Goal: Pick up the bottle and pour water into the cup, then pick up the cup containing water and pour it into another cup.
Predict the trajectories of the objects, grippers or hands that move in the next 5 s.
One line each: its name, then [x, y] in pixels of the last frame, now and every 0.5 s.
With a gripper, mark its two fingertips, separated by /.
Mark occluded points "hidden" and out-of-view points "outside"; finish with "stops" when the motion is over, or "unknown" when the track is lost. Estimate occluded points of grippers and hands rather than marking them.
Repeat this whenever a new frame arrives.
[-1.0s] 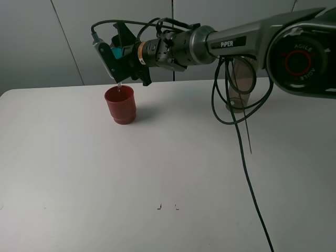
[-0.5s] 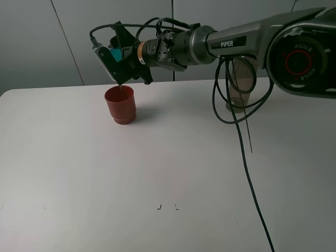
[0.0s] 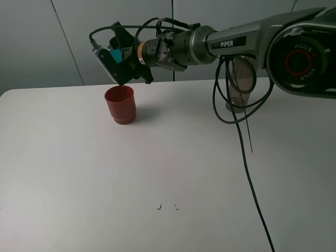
teal translucent cup: [123, 58] [123, 56] [122, 55] [124, 54] [134, 41] [147, 51] [170, 73] [195, 101] [224, 115] [241, 120] [244, 121]
black robot gripper: [121, 72]/[111, 41] [122, 71]/[109, 43] [123, 70]/[108, 43] [120, 67]/[113, 39] [119, 43]/[133, 30] [127, 45]/[148, 39] [152, 64]/[172, 60] [177, 96]/[199, 87] [204, 111]/[230, 102] [220, 115]/[247, 108] [224, 114]/[251, 110]

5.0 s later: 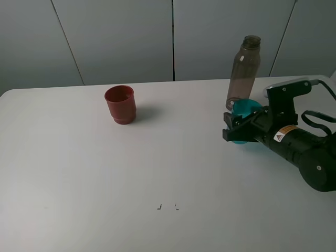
teal translucent cup: [245, 121] [243, 129] [241, 132] stops
black robot gripper: [224, 114]/[251, 110] [222, 121]/[249, 117] [219, 125]/[251, 119] [224, 127]/[252, 121] [239, 128]/[249, 124] [272, 123]/[275, 120] outside outside outside outside outside

